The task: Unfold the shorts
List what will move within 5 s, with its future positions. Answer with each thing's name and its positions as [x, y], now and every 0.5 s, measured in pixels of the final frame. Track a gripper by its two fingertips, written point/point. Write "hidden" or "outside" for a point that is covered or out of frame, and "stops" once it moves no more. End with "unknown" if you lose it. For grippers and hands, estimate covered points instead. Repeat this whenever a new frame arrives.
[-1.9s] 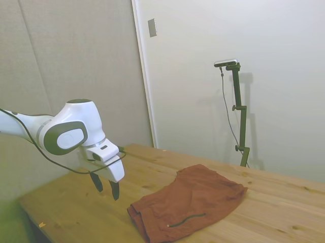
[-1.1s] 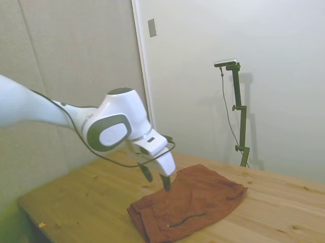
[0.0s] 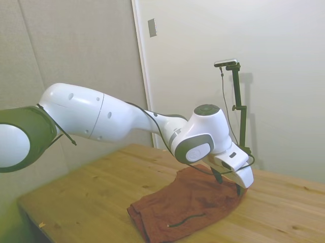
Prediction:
rust-colored shorts: [186, 202] [186, 202] [186, 202] [186, 202] [185, 202] [184, 199] [183, 194] [182, 191] stops
gripper: [241, 194]/[224, 183] [250, 198]/[233, 186] [250, 200]/[236, 190] [245, 196]/[237, 191] [241, 194]/[241, 194] [231, 177]/[231, 177] [198, 140]/[198, 140] [172, 130]/[172, 130] [161, 145]/[161, 145] [157, 149]/[157, 149] [160, 150]/[157, 149]

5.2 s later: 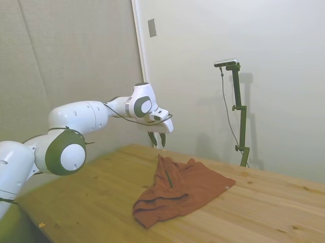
rust-colored shorts: [181, 191] [181, 191] [181, 191] [181, 191] [181, 191] [181, 191] [181, 191] [181, 191] [178, 191] [173, 189] [168, 188]
gripper: [164, 145]/[158, 144] [172, 142]/[161, 141] [176, 154]/[160, 152] [186, 178]/[167, 172] [192, 188]/[173, 180] [190, 196]/[172, 187] [187, 196]/[174, 189] [184, 196]/[178, 193] [172, 177]/[172, 177] [111, 178]/[111, 178] [108, 188]/[108, 188]

